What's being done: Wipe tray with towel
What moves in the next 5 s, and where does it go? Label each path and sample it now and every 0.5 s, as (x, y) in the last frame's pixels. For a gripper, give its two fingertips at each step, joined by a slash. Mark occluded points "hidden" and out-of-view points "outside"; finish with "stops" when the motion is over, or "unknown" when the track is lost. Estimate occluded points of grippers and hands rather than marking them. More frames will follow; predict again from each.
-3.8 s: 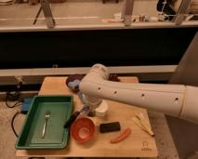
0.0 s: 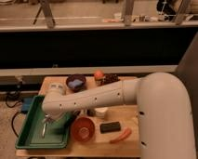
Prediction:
small blue-gray towel: (48, 119) (50, 121) (51, 121) (52, 122) (54, 121) (54, 118) (49, 116) (48, 120) (48, 128) (50, 133) (56, 123)
robot's right gripper: (54, 119)/(53, 118) (54, 120)/(53, 119) (56, 121)/(55, 120) (56, 121)/(54, 120) (58, 121)/(57, 120) (60, 115)/(59, 115) (52, 116)/(51, 115) (52, 116)/(51, 116) (50, 130)/(49, 129) (53, 132)/(52, 132) (60, 122)/(59, 121)

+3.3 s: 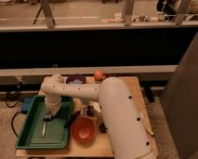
small blue-gray towel: (48, 117) (48, 125) (48, 133) (54, 128) (56, 119) (53, 117) (49, 120) (49, 129) (54, 131) (57, 121) (58, 116)
robot's right gripper: (52, 116)/(51, 115) (51, 124)/(50, 123) (51, 134)/(49, 133) (58, 125)/(57, 125) (61, 117)/(60, 116) (56, 113)/(55, 113) (53, 118)/(51, 117) (53, 128)/(52, 127) (56, 130)/(55, 130) (61, 120)/(59, 119) (62, 114)/(61, 113)

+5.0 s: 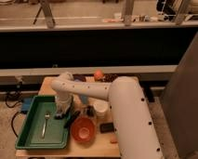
small blue-gray towel: (58, 116) (50, 116) (48, 121) (48, 121) (48, 121) (48, 121) (48, 121) (48, 121) (49, 121) (49, 125) (49, 129)
robot's right gripper: (62, 114)/(61, 113) (54, 114)/(53, 113) (52, 120)/(51, 119) (52, 119)/(51, 119) (53, 119)/(51, 119) (54, 121)/(50, 118) (60, 123)/(45, 116) (58, 122)/(46, 116) (54, 119)/(52, 118) (49, 125)/(48, 124) (47, 131)/(46, 131)

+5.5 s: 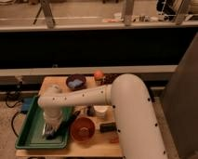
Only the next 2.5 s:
small blue-gray towel: (49, 134) (55, 125) (54, 118) (49, 117) (45, 126) (44, 134)
robot's right gripper: (53, 131)/(52, 131) (59, 123)/(58, 122) (59, 114)/(58, 114) (54, 113)/(53, 113) (48, 123)/(47, 122) (48, 131)/(47, 131)

